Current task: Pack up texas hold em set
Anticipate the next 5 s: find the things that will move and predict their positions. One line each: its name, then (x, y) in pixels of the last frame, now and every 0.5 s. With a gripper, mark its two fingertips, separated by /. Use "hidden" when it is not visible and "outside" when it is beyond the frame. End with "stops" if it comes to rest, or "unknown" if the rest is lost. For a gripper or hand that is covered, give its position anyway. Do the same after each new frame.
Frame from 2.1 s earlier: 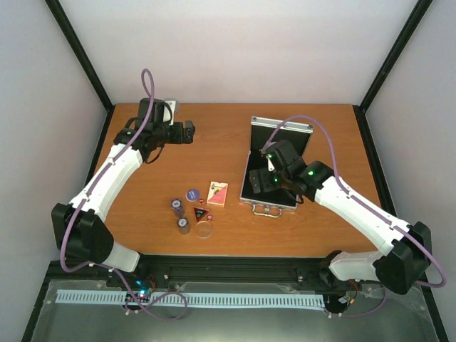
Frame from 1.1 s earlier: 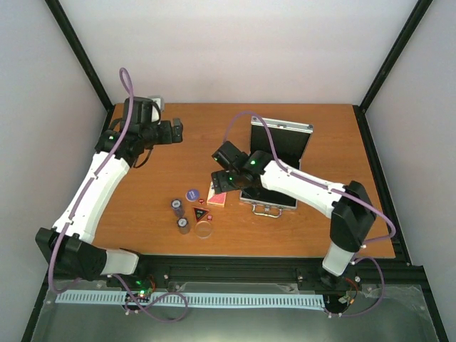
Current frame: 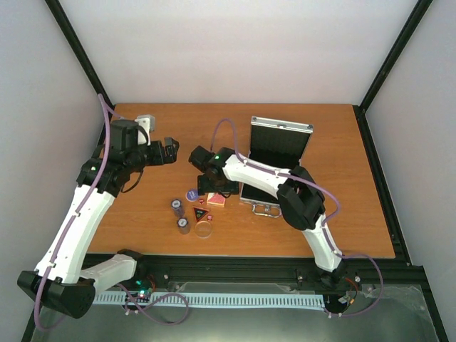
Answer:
red playing card box: (217, 194) (217, 194) (217, 194) (218, 194) (227, 191) (246, 190) (258, 188) hidden (271, 174) (273, 168) (273, 165)
robot's left gripper: (151, 146)/(179, 144) (150, 150)/(178, 148) (150, 151)/(178, 149) (149, 154)/(177, 152) (148, 155)/(176, 153) (147, 155)/(175, 152) (147, 160)/(175, 157) (149, 162)/(177, 159) (150, 162)/(177, 158) (147, 160)/(175, 154) (149, 162)/(175, 155)
robot's right gripper: (205, 192)/(230, 192) (205, 192)/(229, 192) (206, 195)/(228, 194) (209, 194)/(227, 194) (209, 190)/(226, 186) (230, 188)/(246, 176) (259, 186)/(272, 171) (267, 177)/(277, 162) (268, 182)/(273, 165) (274, 178)/(278, 161) (273, 171)/(276, 154)

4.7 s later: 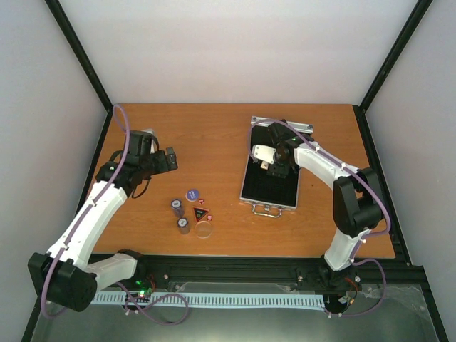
robot's left gripper: (148, 162)/(175, 155) (150, 162)/(176, 154) (151, 161)/(177, 153) (152, 161)/(178, 154) (153, 159)/(179, 152) (154, 156)/(181, 150) stops
robot's right gripper: (273, 172)/(277, 155) (272, 171)/(275, 154) (272, 173)/(275, 156) (271, 175)/(276, 152) (259, 166)/(269, 144) (242, 169)/(253, 159) (256, 171)/(257, 171) (264, 171)/(265, 171) (258, 169)/(259, 168) (264, 169)/(264, 169) (257, 172)/(264, 170)

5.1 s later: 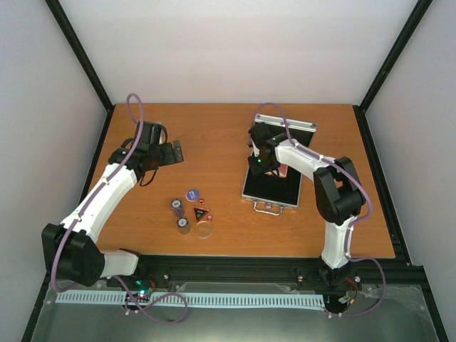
robot's left gripper: (154, 156)/(180, 150) (153, 157)/(180, 152) (149, 149)/(177, 143) (137, 142)/(164, 133) (136, 143)/(163, 133) (132, 143)/(160, 133) (131, 143)/(159, 133) (131, 143)/(159, 133) (131, 143)/(159, 133) stops
robot's right gripper: (253, 171)/(263, 169) (244, 184)/(256, 178) (229, 185)/(252, 175) (213, 196)/(231, 189) (201, 205)/(216, 197) (200, 205)/(212, 198) (197, 204)/(208, 198) (199, 205)/(207, 201) (203, 205)/(207, 202) (210, 199)/(213, 197) (236, 174)/(240, 173)

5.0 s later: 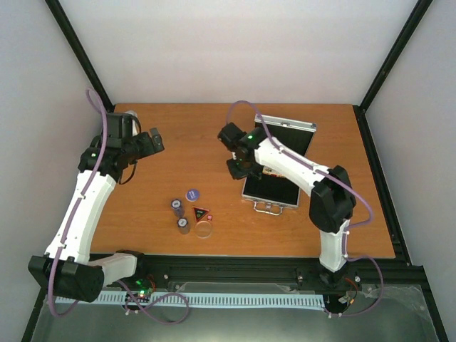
robot's left gripper: (132, 147)/(160, 137) (134, 149)/(161, 140) (135, 150)/(162, 141) (136, 151)/(164, 142) (137, 151)/(165, 143) (139, 152)/(166, 144) (141, 154)/(167, 147) stops
robot's right gripper: (240, 174)/(244, 173) (264, 187)/(268, 186) (264, 184)/(267, 184) (262, 184)/(265, 184) (262, 183)/(265, 183) (262, 180)/(265, 181) (263, 177)/(267, 178) (260, 173)/(263, 174) (260, 174)/(263, 174) (262, 177)/(266, 177) (262, 178)/(265, 179)

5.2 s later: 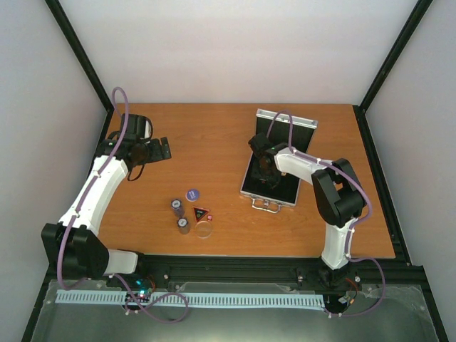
robot's left gripper: (141, 156)/(168, 150) (140, 155)/(167, 148) (141, 155)/(168, 149) (141, 157)/(168, 151) (143, 147)/(169, 140) (146, 147)/(172, 140) (146, 147)/(172, 140) (146, 147)/(172, 139) (143, 150)/(169, 142) (140, 155)/(166, 147) (139, 155)/(166, 147)
robot's right gripper: (259, 177)/(267, 179) (259, 178)/(268, 180) (245, 177)/(255, 177) (246, 180)/(256, 178) (257, 171)/(271, 170) (259, 177)/(265, 176) (258, 184)/(264, 183) (258, 183)/(262, 182) (262, 180)/(264, 179) (258, 184)/(268, 183) (257, 184)/(266, 182)

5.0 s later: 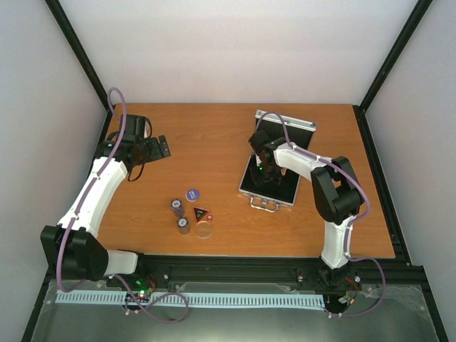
robot's left gripper: (139, 155)/(166, 147) (139, 156)/(166, 147) (139, 156)/(166, 147) (140, 156)/(166, 147) (140, 156)/(167, 148) (140, 156)/(167, 149) (140, 156)/(167, 149) (141, 156)/(168, 149) (143, 154)/(170, 146) (142, 143)/(169, 136) (142, 141)/(169, 134)
robot's right gripper: (257, 183)/(266, 182) (259, 183)/(264, 182) (261, 184)/(265, 183) (262, 174)/(265, 174) (260, 172)/(264, 172) (261, 175)/(265, 176) (259, 172)/(270, 173) (259, 172)/(272, 173) (240, 180)/(252, 178) (209, 201)/(221, 196) (202, 218)/(215, 214)

